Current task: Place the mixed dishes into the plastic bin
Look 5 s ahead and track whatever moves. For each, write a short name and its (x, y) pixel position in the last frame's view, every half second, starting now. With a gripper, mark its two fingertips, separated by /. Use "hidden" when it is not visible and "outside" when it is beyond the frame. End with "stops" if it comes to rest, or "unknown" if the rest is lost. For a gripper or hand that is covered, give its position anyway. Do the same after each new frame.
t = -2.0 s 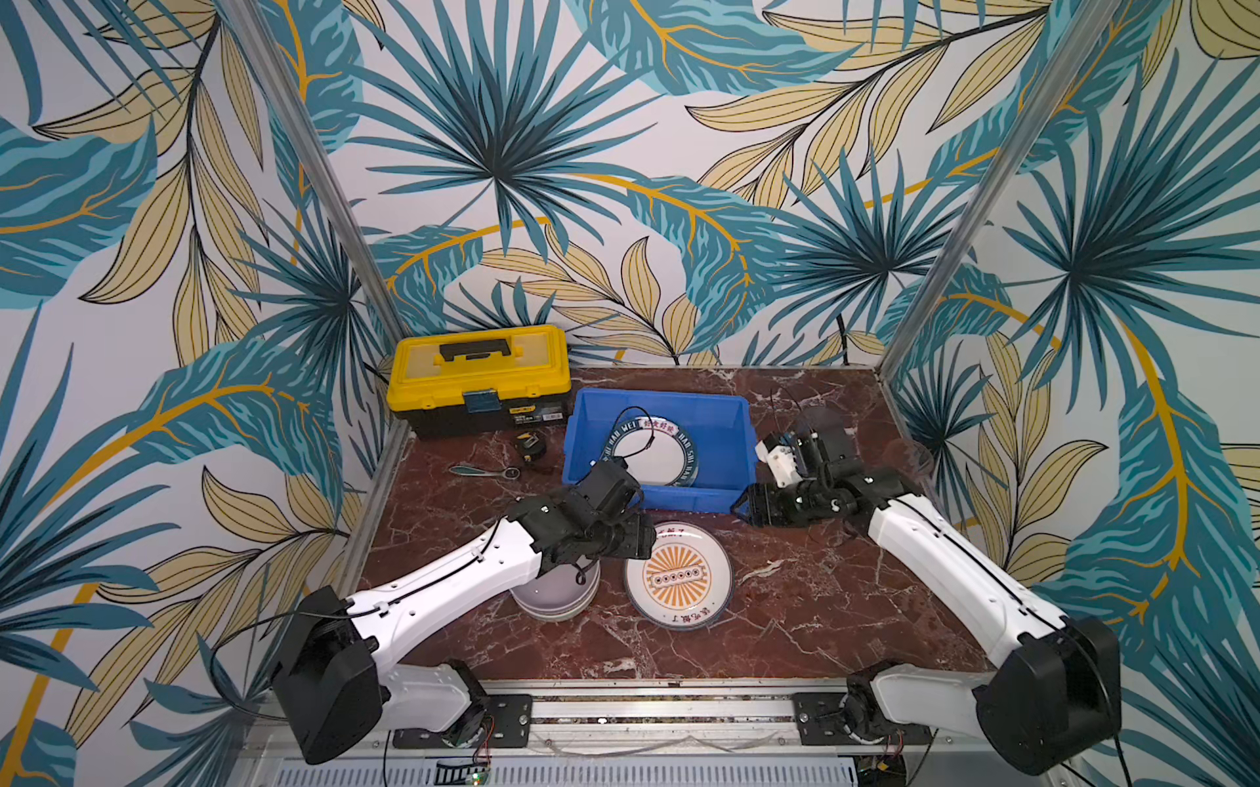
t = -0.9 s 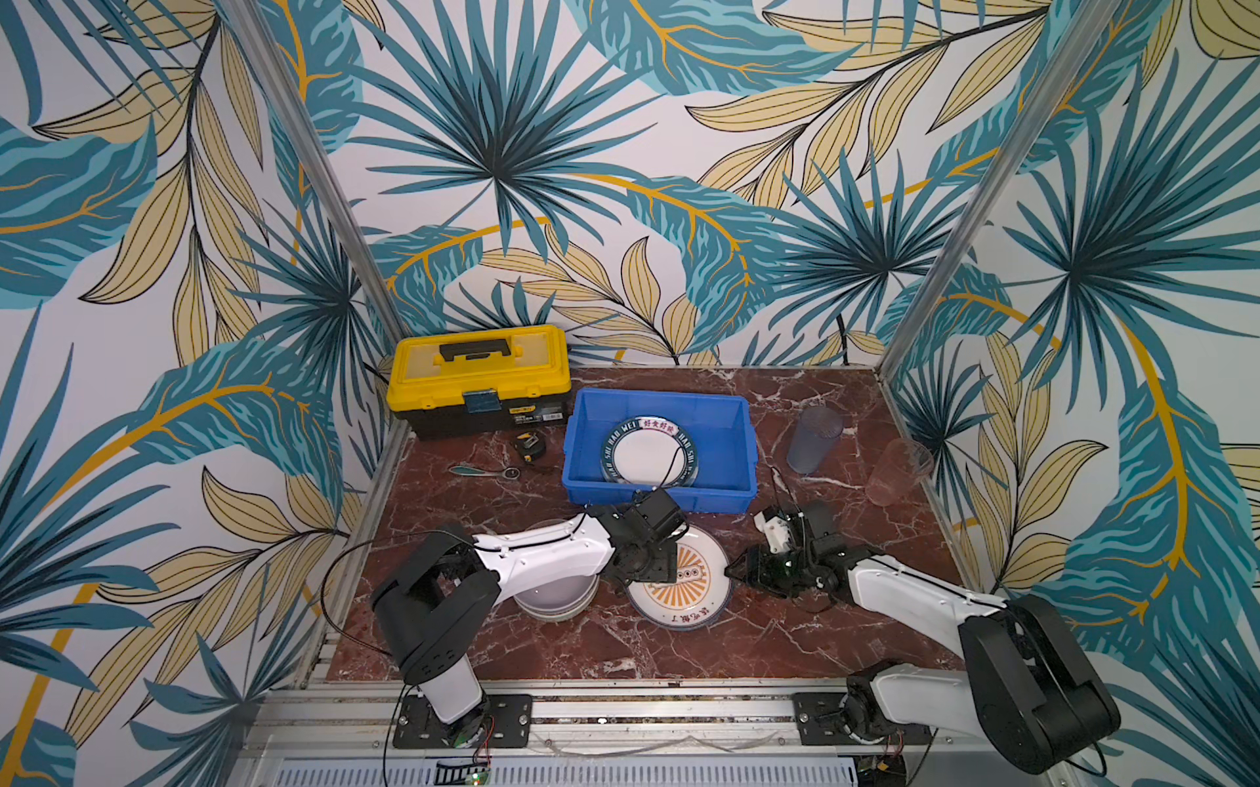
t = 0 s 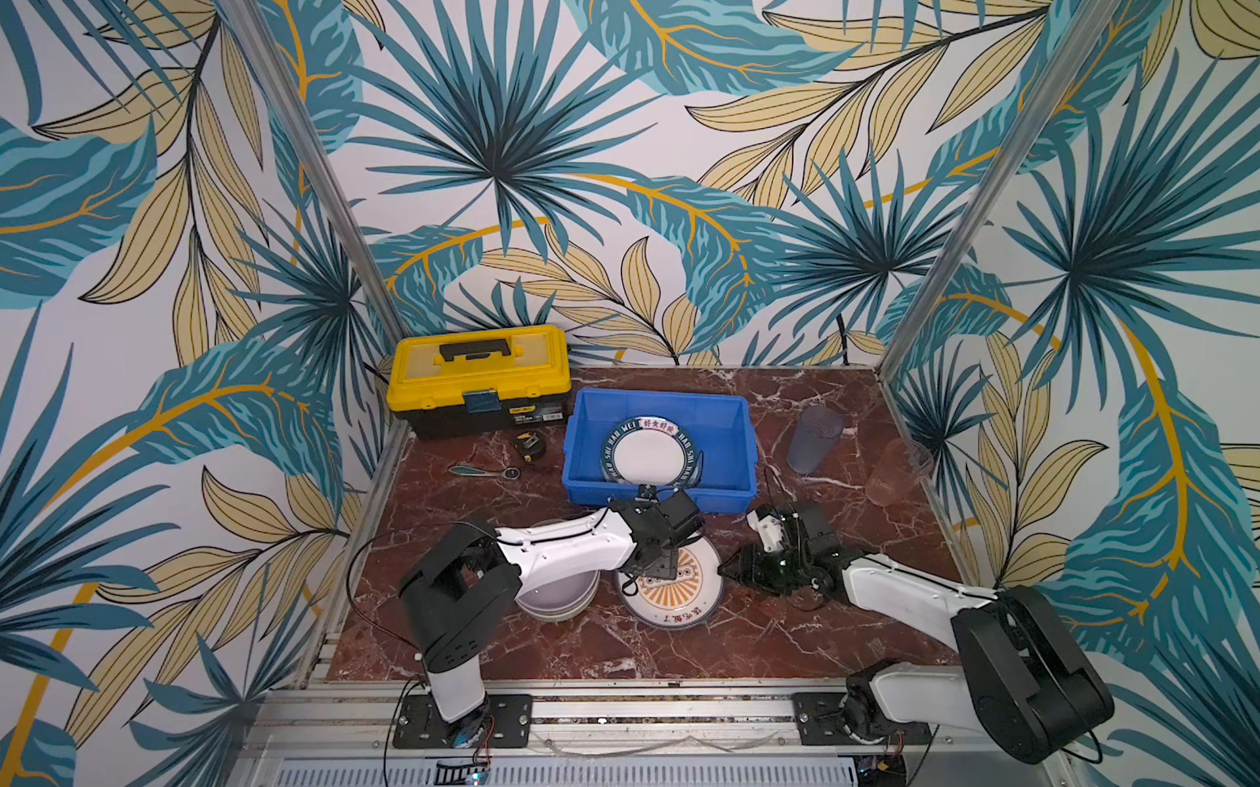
white plate with orange sunburst: (671, 576) (671, 576) (679, 578) (687, 582) (687, 580) (687, 575) (681, 523) (664, 437) (657, 435) (651, 441) (647, 443)
robot's left gripper: (618, 557)/(662, 562) (617, 559)/(662, 569) (627, 561)/(672, 572) (636, 563)/(679, 574) (647, 560)/(691, 570) (647, 524)/(696, 534) (568, 498)/(622, 498) (553, 509)/(607, 509) (539, 512)/(595, 512) stops
robot's right gripper: (719, 572)/(735, 578) (717, 573)/(733, 579) (716, 574)/(731, 580) (716, 577)/(728, 582) (718, 573)/(720, 573) (719, 567)/(720, 568) (713, 513)/(715, 513) (697, 431)/(699, 431) (686, 428)/(688, 429) (677, 438)/(679, 439) (673, 439)/(674, 439)

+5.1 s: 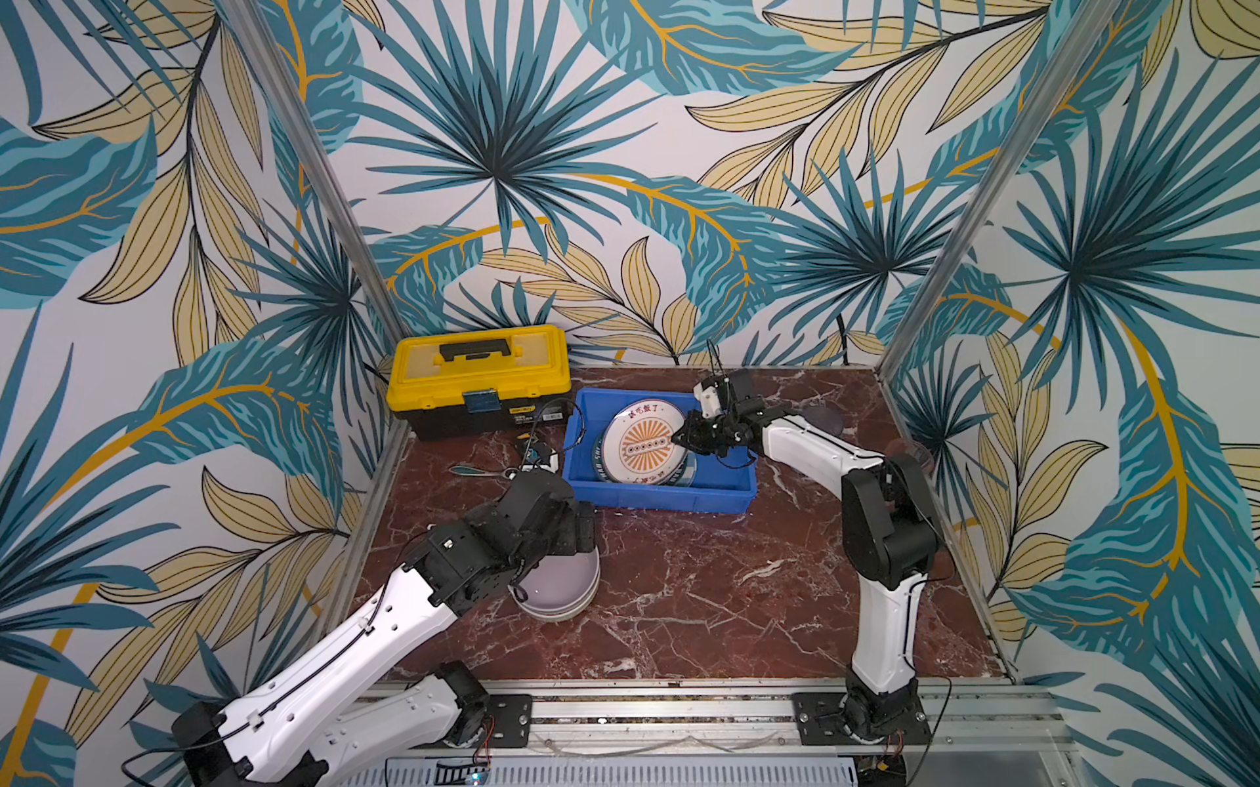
lilac bowl: (555, 569) (555, 569) (555, 569) (555, 569) (555, 569) (556, 568) (570, 566) (584, 563) (608, 556) (624, 549) (628, 547)
pale green bowl: (555, 576) (555, 576) (555, 576) (555, 576) (555, 576) (556, 576) (571, 574) (586, 571) (608, 564) (624, 557) (628, 557)
robot's left gripper: (535, 513)/(592, 513) (535, 513)/(592, 513) (535, 513)/(592, 513) (531, 517)/(587, 517) (509, 534)/(560, 525) (498, 556)/(544, 547) (508, 567)/(533, 563) (538, 563)/(546, 562) (567, 559)/(572, 558) (582, 553)/(586, 552) (586, 551)/(590, 550)
robot's right gripper: (673, 439)/(675, 440) (679, 449)/(689, 452) (683, 451)/(697, 454) (679, 449)/(695, 452) (684, 442)/(701, 444) (648, 521)/(664, 518) (627, 537)/(643, 535) (627, 533)/(643, 531) (646, 544)/(663, 542) (667, 545)/(684, 543) (661, 539)/(672, 538)

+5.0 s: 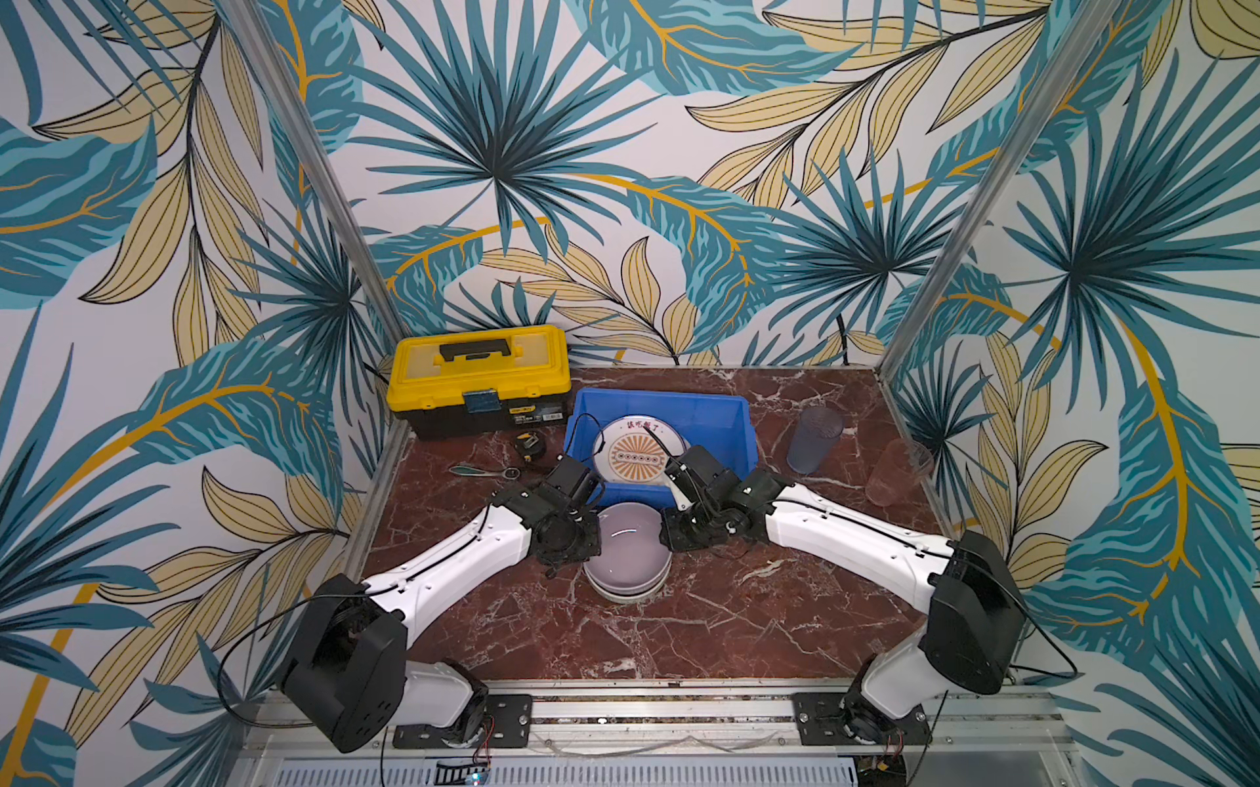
lilac bowl: (628, 547) (628, 543) (635, 520) (642, 492) (648, 443) stops
robot's left gripper: (586, 551)/(590, 550) (586, 547)/(590, 546) (591, 534)/(596, 533) (595, 493)/(599, 492) (604, 445)/(608, 444) (602, 434)/(606, 433) (602, 436)/(606, 436) (600, 439)/(603, 439) (601, 431)/(613, 430) (580, 422)/(613, 420) (533, 487)/(580, 486)
robot's right gripper: (661, 539)/(672, 538) (666, 536)/(673, 535) (666, 514)/(686, 512) (699, 501)/(724, 498) (708, 514)/(736, 510) (703, 516)/(730, 514) (687, 515)/(713, 513) (685, 514)/(711, 512) (685, 514)/(711, 512) (693, 528)/(714, 526) (676, 538)/(697, 535)

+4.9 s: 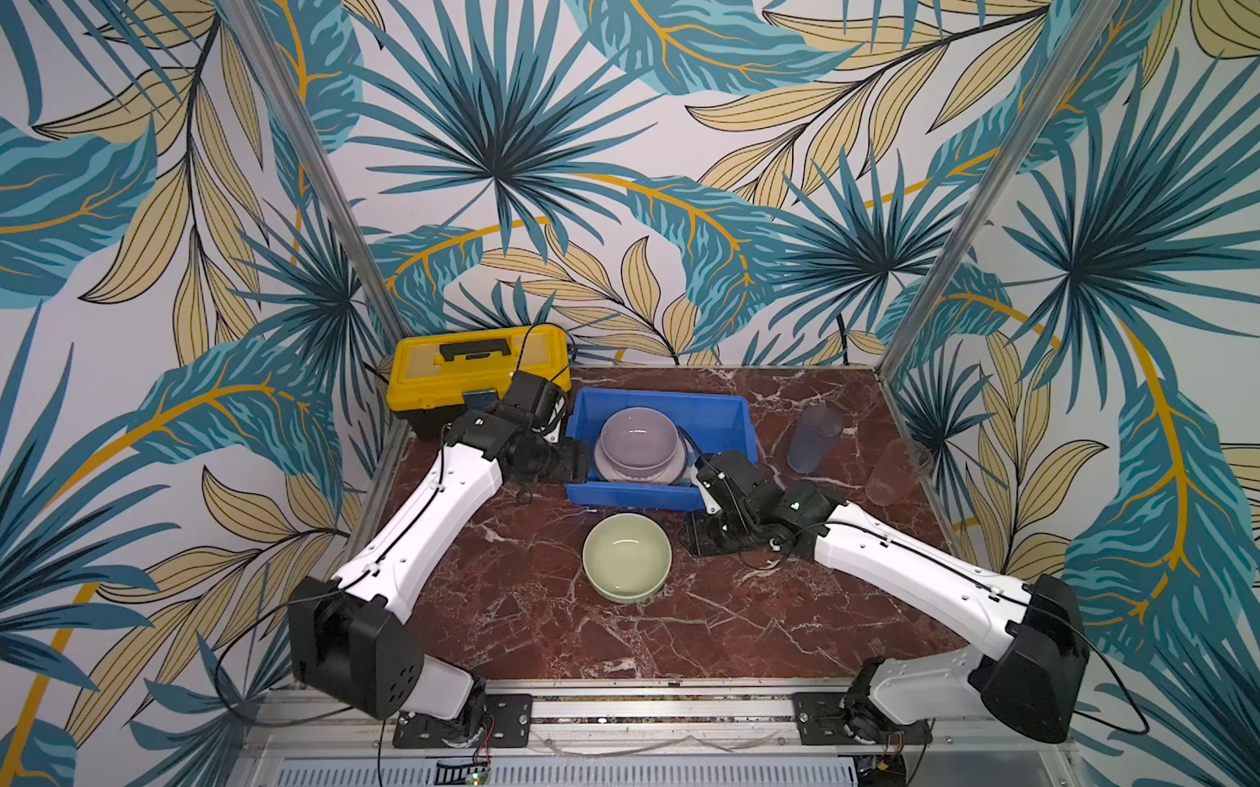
pale green bowl: (628, 557) (628, 557) (628, 557) (628, 557) (629, 559) (631, 567) (619, 544) (630, 498) (648, 437) (651, 424) (642, 421)
robot's left gripper: (542, 467)/(587, 467) (514, 531)/(562, 527) (509, 525)/(558, 521) stops
robot's right gripper: (680, 538)/(701, 536) (652, 551)/(670, 548) (659, 546)/(677, 544) (663, 555)/(678, 553) (662, 553)/(668, 552) (667, 556)/(670, 556) (654, 534)/(657, 533) (666, 484)/(668, 484) (681, 426)/(684, 426) (684, 415)/(687, 414) (672, 414)/(675, 413)

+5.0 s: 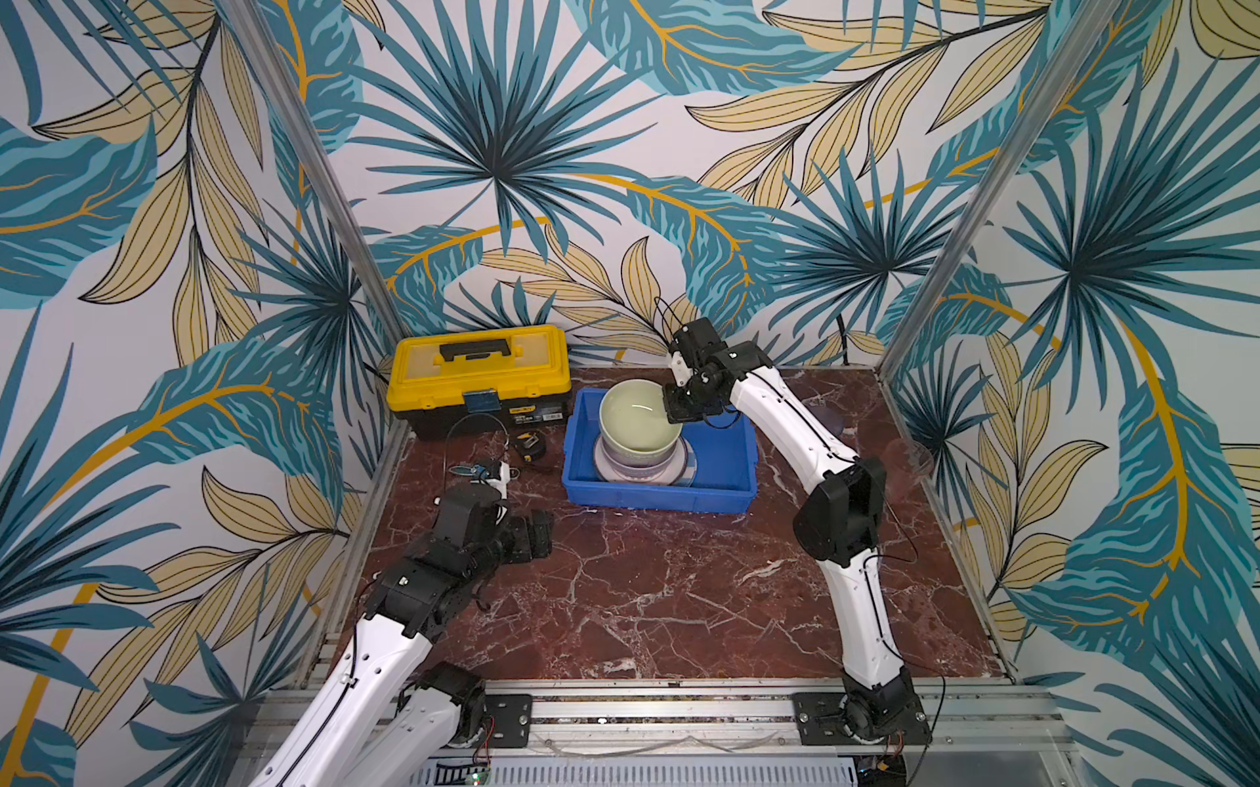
robot's right gripper: (672, 414)/(674, 413) (674, 422)/(676, 422) (674, 424)/(676, 424) (673, 425)/(676, 424) (666, 423)/(676, 422) (670, 406)/(688, 406) (695, 406)/(722, 404) (761, 423)/(797, 420) (826, 424)/(855, 429) (841, 430)/(860, 436) (832, 429)/(846, 434)

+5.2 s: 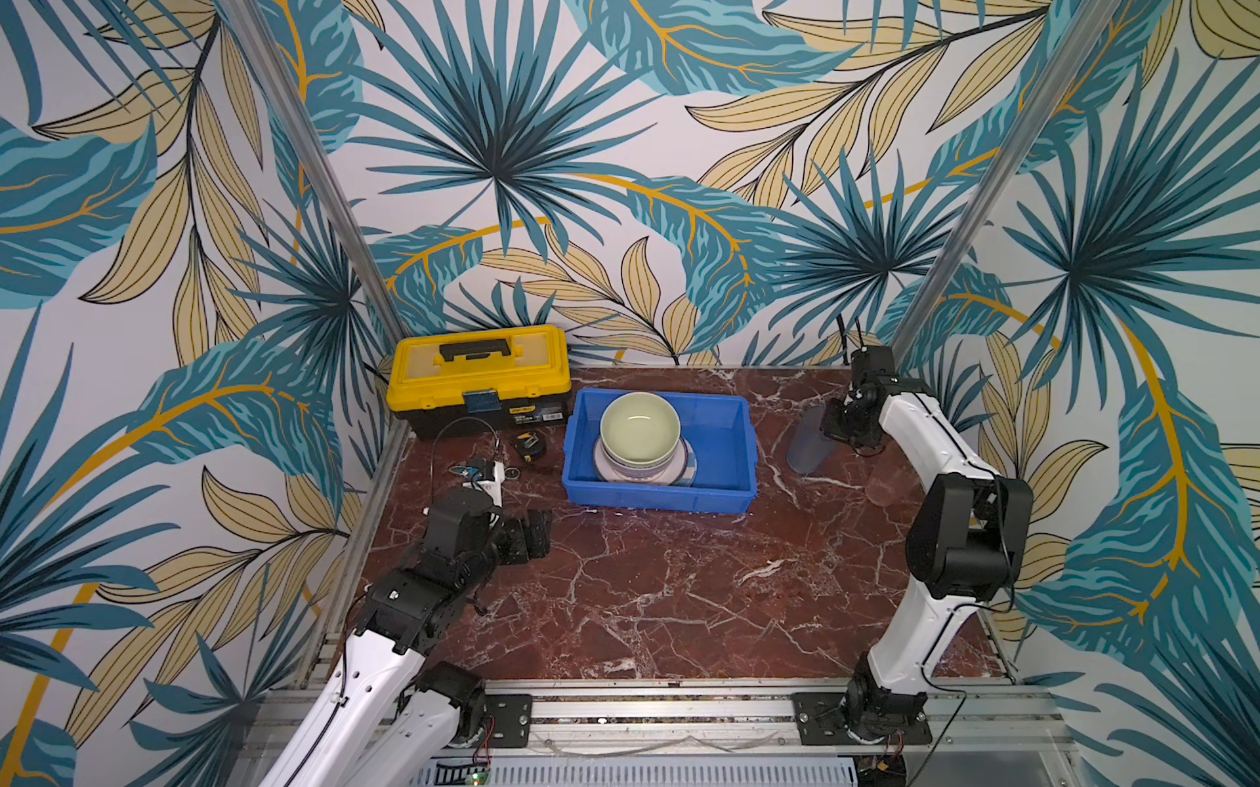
translucent blue cup: (813, 439) (809, 437) (799, 417) (763, 405) (741, 401) (732, 403) (728, 408) (725, 416) stops
robot's left gripper: (499, 517)/(549, 513) (506, 519)/(556, 518) (524, 514)/(572, 523) (537, 511)/(581, 529) stops
robot's right gripper: (832, 433)/(841, 436) (833, 437)/(834, 438) (826, 416)/(828, 417) (791, 387)/(793, 388) (761, 388)/(763, 388) (753, 391)/(755, 391) (749, 403)/(751, 403) (747, 407)/(748, 407) (744, 412)/(747, 412) (736, 413)/(752, 414) (740, 399)/(761, 400)

